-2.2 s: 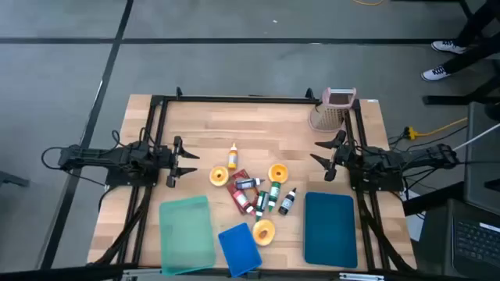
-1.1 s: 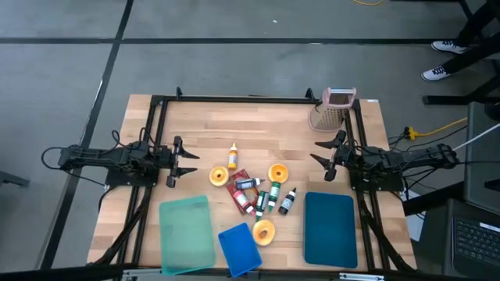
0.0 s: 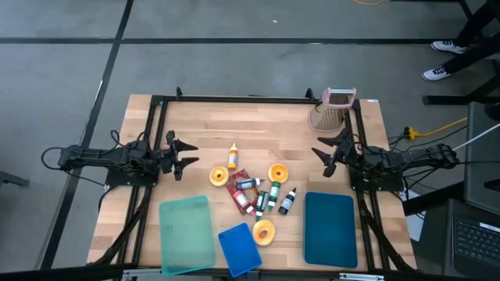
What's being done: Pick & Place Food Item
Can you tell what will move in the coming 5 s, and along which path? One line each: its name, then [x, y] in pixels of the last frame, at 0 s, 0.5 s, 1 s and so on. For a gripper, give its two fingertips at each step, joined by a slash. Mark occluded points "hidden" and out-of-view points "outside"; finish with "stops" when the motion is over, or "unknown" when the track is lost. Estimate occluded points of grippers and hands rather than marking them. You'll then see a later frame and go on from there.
orange tape roll: [278, 173] [278, 173] [278, 173] [278, 173] [278, 173] [278, 173] [278, 173] [278, 172] [270, 175] [255, 195] [243, 231]
robot's left gripper: [199, 150]/[200, 159] [199, 153]/[199, 164] [198, 144]/[199, 153] [200, 141]/[201, 150] stops
robot's right gripper: [312, 148]/[317, 138] [315, 146]/[317, 137] [322, 136]/[325, 128] [296, 146]/[301, 136] [278, 166]/[280, 156] [282, 170]/[284, 161] [280, 172]/[282, 164] [279, 172]/[280, 166] [275, 158]/[275, 158] [255, 191]/[255, 191] [240, 230]/[240, 229]

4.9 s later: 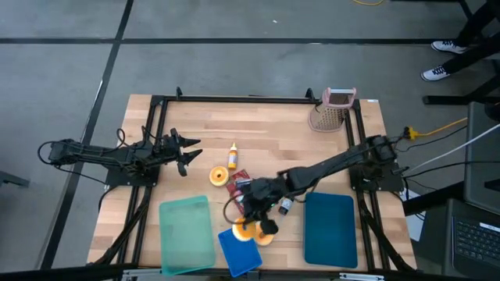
orange tape roll: [244, 229] [241, 242] [241, 246] [237, 241] stops
yellow tape roll: [219, 176] [219, 176] [219, 176] [219, 176] [219, 176] [219, 176] [219, 176] [222, 175] [227, 173] [225, 205] [236, 232]
robot's left gripper: [201, 142]/[204, 150] [202, 142]/[204, 151] [202, 142]/[204, 151] [202, 142]/[204, 151] [203, 148]/[205, 157] [210, 159]/[211, 167] [220, 163]/[221, 172] [219, 168]/[220, 176] [229, 167]/[228, 168] [229, 200]/[229, 201] [240, 226]/[240, 226]
robot's right gripper: [242, 223]/[242, 223] [239, 240]/[239, 240] [240, 241]/[237, 238] [240, 244]/[233, 234] [233, 240]/[227, 231] [224, 210]/[220, 199] [255, 173]/[254, 161] [278, 160]/[280, 147] [296, 152]/[302, 140] [300, 163]/[307, 150] [301, 163]/[307, 150]

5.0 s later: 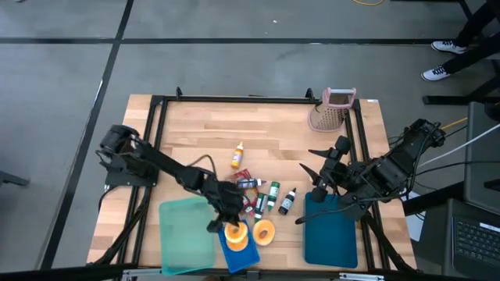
robot's left gripper: [240, 226]/[240, 226] [240, 234]/[239, 235] [247, 226]/[241, 235] [253, 185]/[249, 197] [224, 159]/[223, 172] [217, 159]/[217, 170] stops
robot's right gripper: [301, 163]/[307, 150] [301, 167]/[307, 154] [301, 168]/[307, 155] [283, 192]/[287, 180] [266, 222]/[266, 211] [267, 226]/[267, 215] [264, 229]/[264, 220] [263, 235]/[263, 225] [263, 235]/[264, 226] [262, 229]/[263, 225] [263, 229]/[263, 229]

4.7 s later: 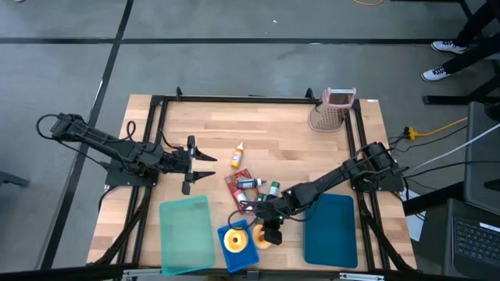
pale orange tape roll: [262, 236] [258, 234] [252, 232] [241, 232] [234, 241] [231, 242] stops
robot's left gripper: [217, 161]/[217, 172] [217, 161]/[217, 172] [217, 161]/[217, 172] [217, 161]/[217, 172] [217, 160]/[217, 172] [217, 161]/[217, 172] [217, 161]/[217, 172] [216, 164]/[215, 175] [220, 169]/[217, 178] [225, 168]/[221, 175] [224, 169]/[218, 175]
robot's right gripper: [263, 228]/[263, 228] [261, 228]/[261, 228] [253, 220]/[253, 220] [242, 223]/[242, 223] [232, 231]/[232, 231] [231, 234]/[231, 233] [231, 237]/[230, 227] [227, 229]/[225, 217] [242, 194]/[242, 180] [247, 195]/[247, 181] [249, 196]/[249, 183]

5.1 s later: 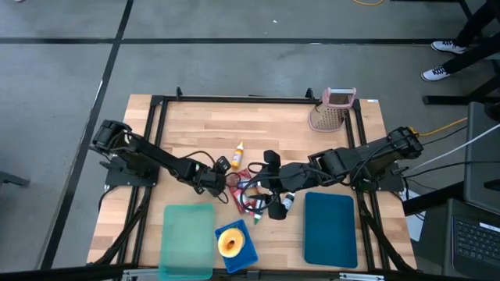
red snack packet: [244, 192] [245, 192] [246, 190] [245, 186] [231, 169] [219, 169] [210, 186] [202, 203] [195, 225] [192, 242] [192, 250]
navy paint bottle: [250, 183] [253, 183] [255, 183] [260, 183] stops
red paint bottle: [244, 202] [245, 202] [246, 200] [251, 199] stops
robot's left gripper: [225, 171]/[219, 177] [233, 176]/[227, 181] [233, 173]/[232, 174] [235, 171]/[235, 171] [226, 156]/[226, 156] [217, 147]/[217, 147] [209, 161]/[209, 161] [201, 191]/[201, 191] [195, 214]/[195, 214] [190, 227]/[190, 227] [190, 224]/[191, 229]
robot's right gripper: [250, 196]/[249, 183] [250, 196]/[250, 182] [250, 196]/[250, 182] [250, 195]/[250, 181] [252, 193]/[252, 179] [253, 190]/[253, 175] stops

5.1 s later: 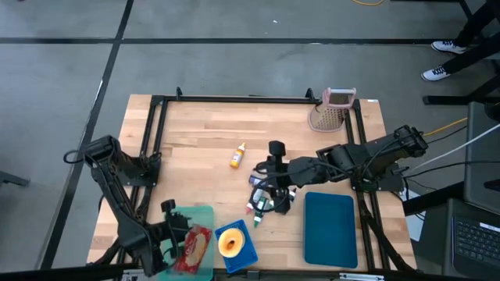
translucent green tray: [187, 244] [187, 244] [187, 244] [186, 237] [185, 225] stops
red snack packet: [193, 249] [191, 248] [191, 249] [190, 242] [189, 231] stops
yellow paint bottle: [237, 156] [237, 156] [237, 156] [237, 156] [237, 156] [237, 156] [237, 156] [237, 156] [243, 155] [252, 152] [258, 151]
robot's left gripper: [192, 218]/[194, 226] [191, 209]/[195, 220] [190, 217]/[190, 218] [183, 206]/[183, 206] [183, 191]/[183, 191] [210, 164]/[213, 171] [225, 133]/[230, 139] [233, 141]/[238, 148] [237, 150]/[242, 157] [237, 154]/[241, 160] [276, 154]/[277, 158]
robot's right gripper: [253, 185]/[252, 171] [254, 174]/[254, 160] [254, 174]/[254, 160] [254, 174]/[254, 160] [253, 172]/[254, 158] [266, 166]/[269, 152] [301, 156]/[309, 145] [311, 158]/[319, 150] [310, 159]/[319, 150] [310, 159]/[318, 150] [318, 157]/[326, 147]

